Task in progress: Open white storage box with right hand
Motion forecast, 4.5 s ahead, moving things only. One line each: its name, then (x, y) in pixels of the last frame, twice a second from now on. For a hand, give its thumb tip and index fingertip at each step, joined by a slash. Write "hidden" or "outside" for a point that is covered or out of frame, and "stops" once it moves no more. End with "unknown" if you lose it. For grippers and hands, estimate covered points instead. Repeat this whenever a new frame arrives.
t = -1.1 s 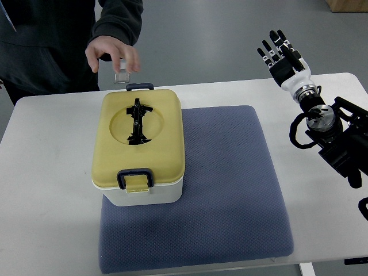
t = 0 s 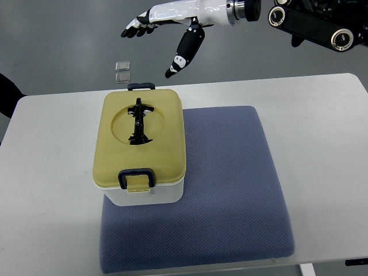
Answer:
yellow lid with black handle: (139, 137) (139, 137) (139, 137) (143, 132) (163, 103) (189, 89) (237, 133) (259, 162) (241, 170) (238, 172)
white five-fingered robot hand: (167, 76)/(122, 36) (176, 105)/(122, 93) (165, 113)/(118, 104) (156, 111)/(135, 110) (183, 75)/(163, 74) (212, 57)/(194, 55) (254, 106)/(238, 102) (274, 141)/(252, 132) (260, 155)/(224, 136) (254, 51)/(221, 23)

